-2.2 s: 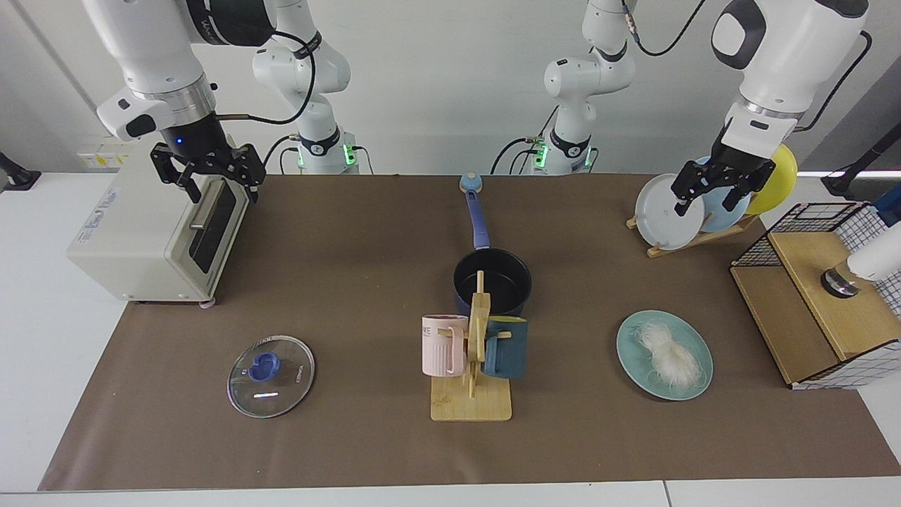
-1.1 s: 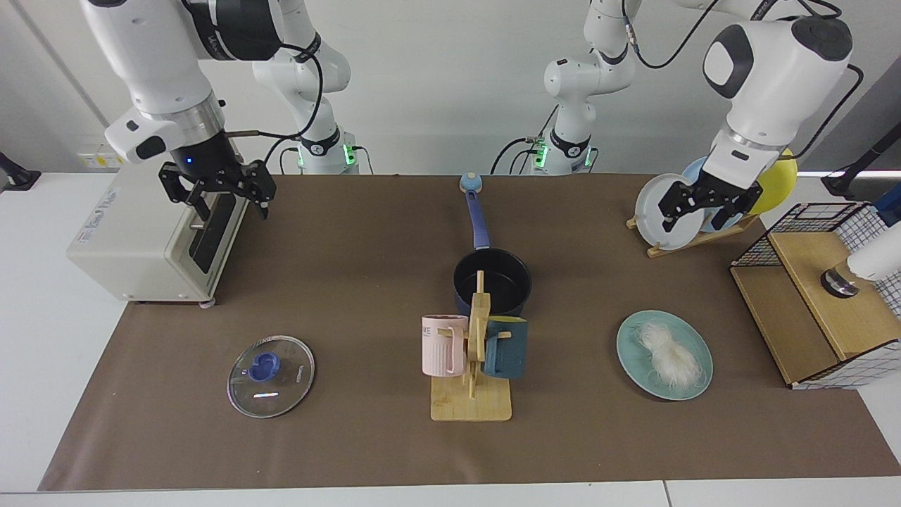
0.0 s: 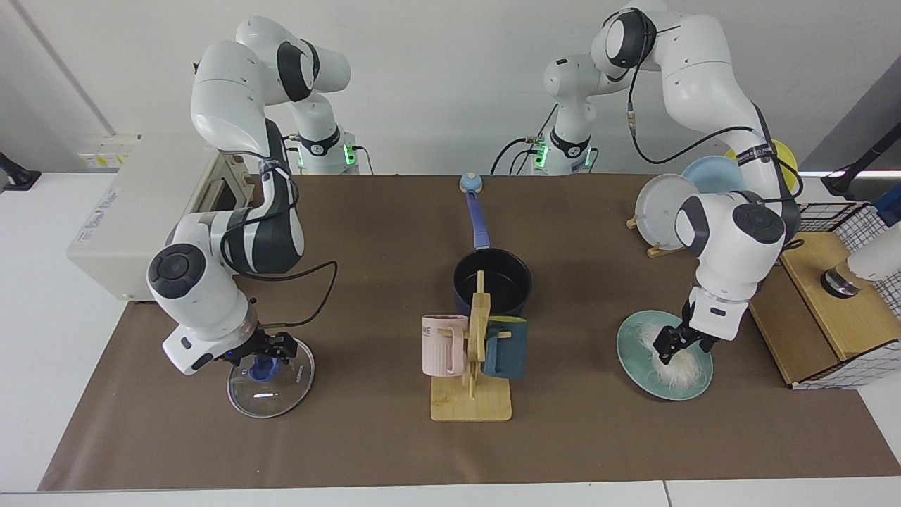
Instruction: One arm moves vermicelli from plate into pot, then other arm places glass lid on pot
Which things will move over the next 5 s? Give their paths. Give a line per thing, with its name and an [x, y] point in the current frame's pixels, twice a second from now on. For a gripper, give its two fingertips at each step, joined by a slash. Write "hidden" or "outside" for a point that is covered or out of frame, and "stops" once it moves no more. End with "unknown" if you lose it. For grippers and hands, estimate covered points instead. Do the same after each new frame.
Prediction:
white vermicelli bundle: [670, 356] [670, 356] [669, 355] [641, 303] [526, 267] [505, 280] [495, 287] stops
glass lid with blue knob: [270, 376] [270, 376] [270, 376] [270, 376] [269, 379] [267, 361] [261, 303] [281, 252] [343, 227] [441, 217] [476, 263]
robot's left gripper: [665, 360]/[702, 348] [662, 370]/[697, 358] [655, 366]/[672, 358] [633, 318]/[651, 313] [518, 268]/[535, 264] [489, 279]/[505, 276] [481, 290]/[496, 287] [502, 280]/[538, 271] [616, 224]/[659, 216] [675, 200]/[721, 198] [664, 205]/[708, 203]
robot's right gripper: [242, 362]/[287, 361] [239, 366]/[284, 365] [243, 366]/[286, 366] [247, 367]/[286, 367] [254, 368]/[282, 368] [252, 352]/[282, 352] [241, 288]/[274, 288] [245, 230]/[278, 230] [326, 209]/[358, 209] [435, 198]/[464, 201] [465, 251]/[491, 254]

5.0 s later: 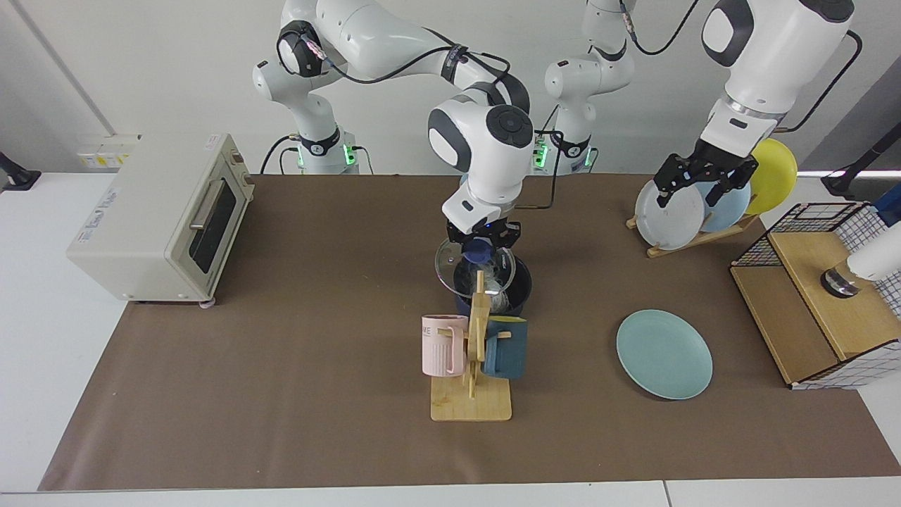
glass lid with blue knob: [476, 263] [486, 275] [492, 274] stops
robot's right gripper: [465, 251]/[491, 254] [475, 262]/[502, 264] [481, 259]/[507, 261] [485, 258]/[511, 259] [485, 263]/[511, 264] [484, 264]/[510, 266] [477, 262]/[518, 264] [471, 250]/[514, 253] [405, 192]/[456, 196] [305, 172]/[359, 175] [237, 191]/[289, 196]

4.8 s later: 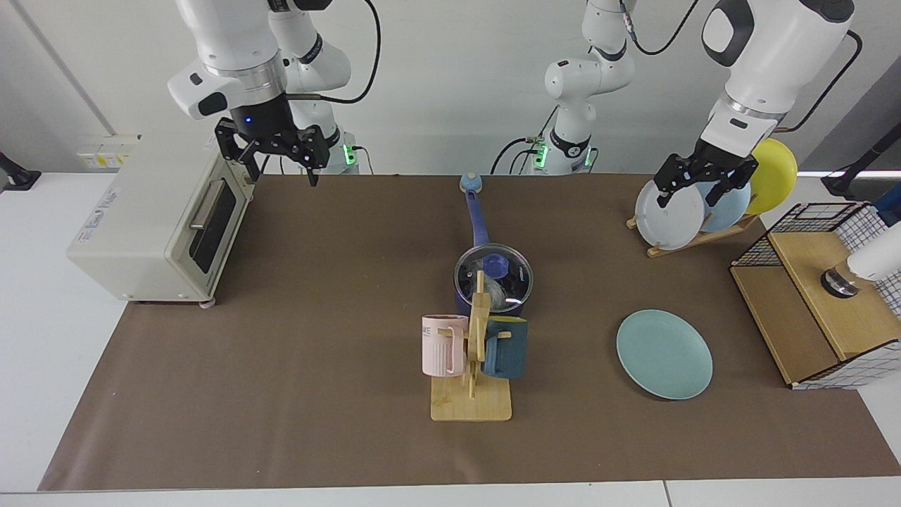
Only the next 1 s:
robot's right gripper: [259, 178]/[313, 183] [233, 209]/[283, 215] [240, 230]/[287, 234]

